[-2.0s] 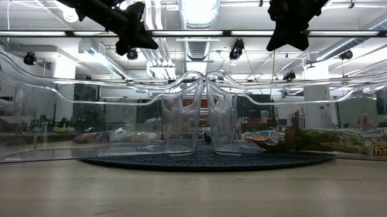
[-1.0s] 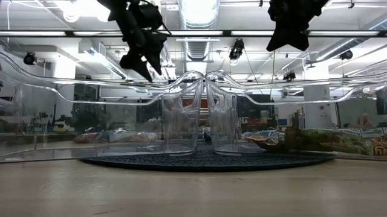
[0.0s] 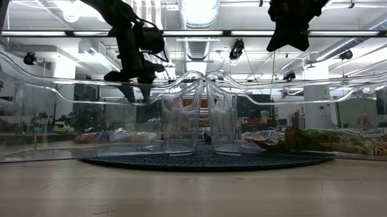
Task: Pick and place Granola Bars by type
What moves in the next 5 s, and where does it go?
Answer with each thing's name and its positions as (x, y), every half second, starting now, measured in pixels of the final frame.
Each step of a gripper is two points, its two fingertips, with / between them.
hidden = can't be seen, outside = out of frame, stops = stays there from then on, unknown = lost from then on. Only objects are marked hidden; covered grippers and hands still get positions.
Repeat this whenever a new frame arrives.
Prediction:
red Chewy granola bar 1: (131, 137) (131, 137) (131, 137) (131, 137) (131, 137) (130, 137) (129, 137) (129, 138) (130, 136) (137, 127) (148, 112)
robot's left gripper: (134, 104)/(146, 101) (139, 119)/(152, 117) (141, 130)/(154, 129) (143, 133)/(157, 131) (138, 139)/(152, 138) (131, 140)/(144, 140) (131, 140)/(143, 140) (133, 140)/(138, 140) (133, 139)/(137, 139) (141, 126)/(144, 126) (148, 106)/(151, 106)

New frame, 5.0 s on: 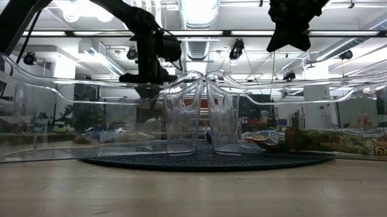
red Chewy granola bar 1: (148, 112) (155, 92) (159, 64) (160, 32) (137, 17) (116, 53) (108, 89) (99, 126) (96, 140) stops
robot's left gripper: (148, 106)/(151, 106) (158, 90)/(161, 89) (160, 70)/(162, 69) (163, 36)/(165, 33) (139, 16)/(141, 12) (112, 63)/(113, 59) (100, 88)/(101, 83) (107, 86)/(110, 76) (132, 75)/(134, 70) (154, 61)/(154, 61) (166, 34)/(166, 34)

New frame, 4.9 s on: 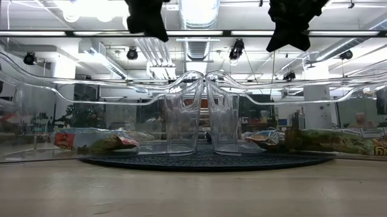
robot's left gripper: (165, 39)/(165, 39) (159, 38)/(159, 38) (157, 32)/(157, 32) (156, 36)/(156, 36) (155, 41)/(155, 41) (154, 43)/(154, 43) stops
robot's right gripper: (268, 51)/(268, 51) (267, 51)/(267, 51) (267, 51)/(267, 51) (267, 44)/(267, 44) (263, 53)/(263, 53) (260, 60)/(260, 60) (258, 64)/(258, 64) (257, 65)/(257, 65) (258, 76)/(259, 76) (267, 95)/(267, 99) (272, 110)/(269, 114)

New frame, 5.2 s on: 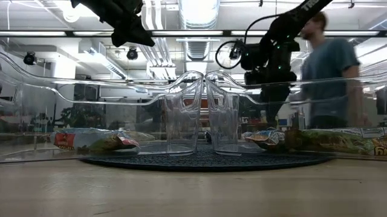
red Chewy granola bar 2: (261, 136) (261, 136) (261, 136) (261, 136) (263, 130) (252, 84) (229, 56) (204, 35) (179, 14) (152, 23) (146, 38)
robot's left gripper: (153, 44)/(153, 44) (153, 44)/(153, 44) (153, 45)/(153, 45) (153, 45)/(153, 45) (152, 44)/(152, 44) (145, 41)/(145, 41) (138, 34)/(138, 34) stops
robot's right gripper: (271, 119)/(268, 122) (271, 135)/(267, 135) (274, 143)/(270, 143) (274, 143)/(271, 143) (276, 136)/(275, 136) (259, 89)/(258, 90) (233, 45)/(232, 47) (206, 24)/(206, 28) (177, 12)/(178, 17) (151, 23)/(153, 28) (146, 40)/(149, 44)

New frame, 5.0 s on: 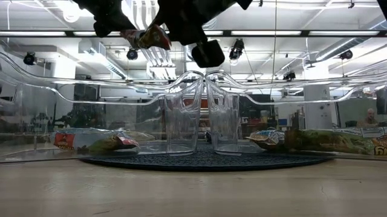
red Chewy granola bar 2: (146, 38) (147, 46) (104, 135) (102, 141) stops
robot's left gripper: (137, 32)/(137, 32) (137, 32)/(137, 32) (137, 32)/(137, 32) (137, 32)/(137, 32) (137, 32)/(137, 32) (137, 32)/(137, 32) (140, 28)/(140, 28) (143, 24)/(143, 24) (153, 33)/(153, 33) (157, 39)/(157, 39) (152, 42)/(152, 42)
robot's right gripper: (146, 40)/(149, 44) (145, 41)/(152, 51) (141, 36)/(155, 56) (143, 30)/(154, 49) (164, 17)/(164, 18) (201, 0)/(201, 1) (233, 9)/(233, 9) (248, 27)/(248, 27) (255, 31)/(255, 31) stops

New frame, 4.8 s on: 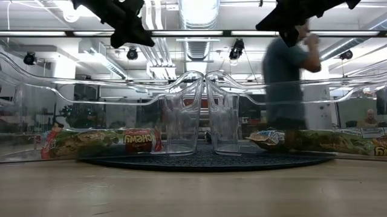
robot's left gripper: (153, 44)/(153, 44) (148, 43)/(148, 42) (145, 62)/(151, 56) (135, 84)/(142, 79) (119, 103)/(127, 102) (107, 120)/(117, 120) (104, 130)/(113, 132) (98, 136)/(107, 137) (94, 140)/(101, 141) (94, 140)/(99, 141) (96, 140)/(97, 140)

